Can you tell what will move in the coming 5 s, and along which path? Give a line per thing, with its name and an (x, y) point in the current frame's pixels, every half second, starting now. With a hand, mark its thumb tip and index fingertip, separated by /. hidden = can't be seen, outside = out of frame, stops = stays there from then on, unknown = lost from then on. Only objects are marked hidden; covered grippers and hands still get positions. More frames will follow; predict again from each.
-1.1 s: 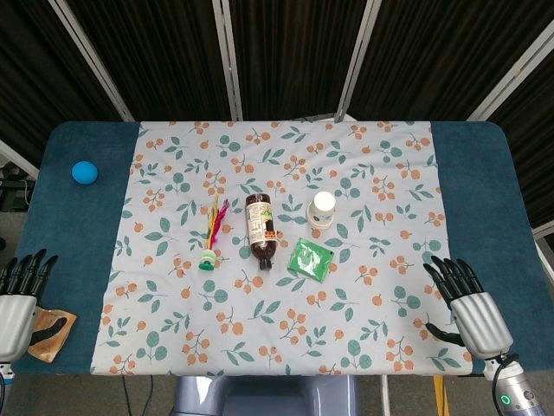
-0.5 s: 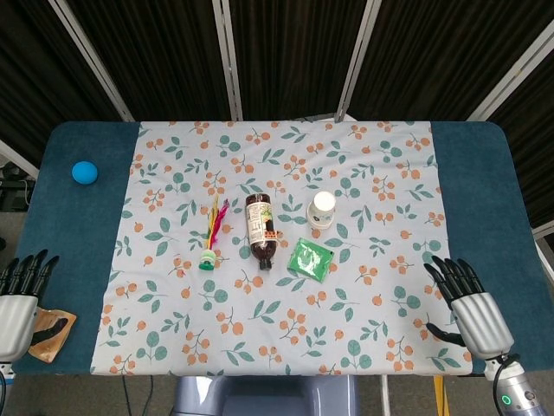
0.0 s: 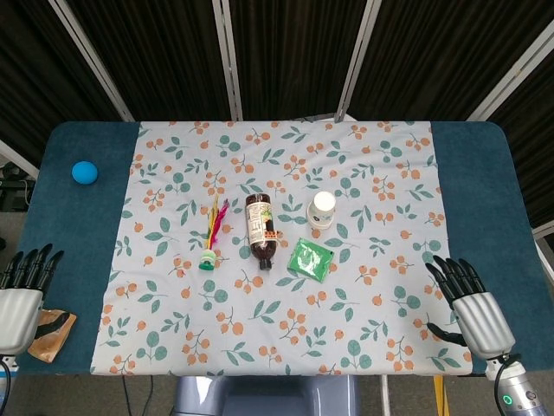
left robot hand: (68, 314)/(63, 251) (104, 274)/(117, 224) (143, 236)/(165, 206) (184, 216)/(198, 200) (210, 213)/(221, 199) (218, 213)/(229, 200) (219, 212)/(228, 203) (220, 211)/(227, 206) (220, 209)/(226, 205) (220, 209)/(226, 204) (214, 219)/(220, 213)

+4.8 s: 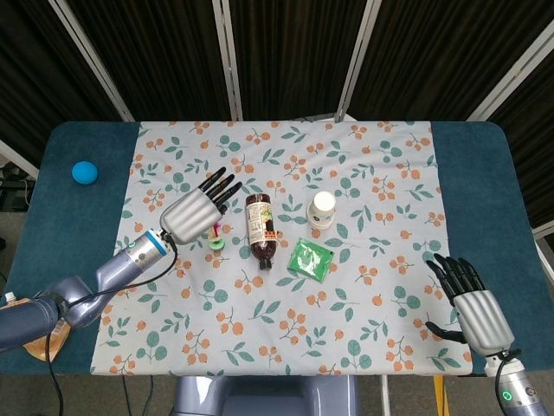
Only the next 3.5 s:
feather shuttlecock with green base: (216, 227) (207, 245) (219, 244) (212, 261) (210, 270) (213, 272) (212, 285) (215, 290)
left robot hand: (218, 214)/(224, 209) (209, 226)/(215, 219) (214, 241)/(220, 236) (214, 254)/(221, 249) (211, 260)/(218, 255) (210, 265)/(217, 261) (205, 276)/(217, 267) (196, 283)/(228, 259)

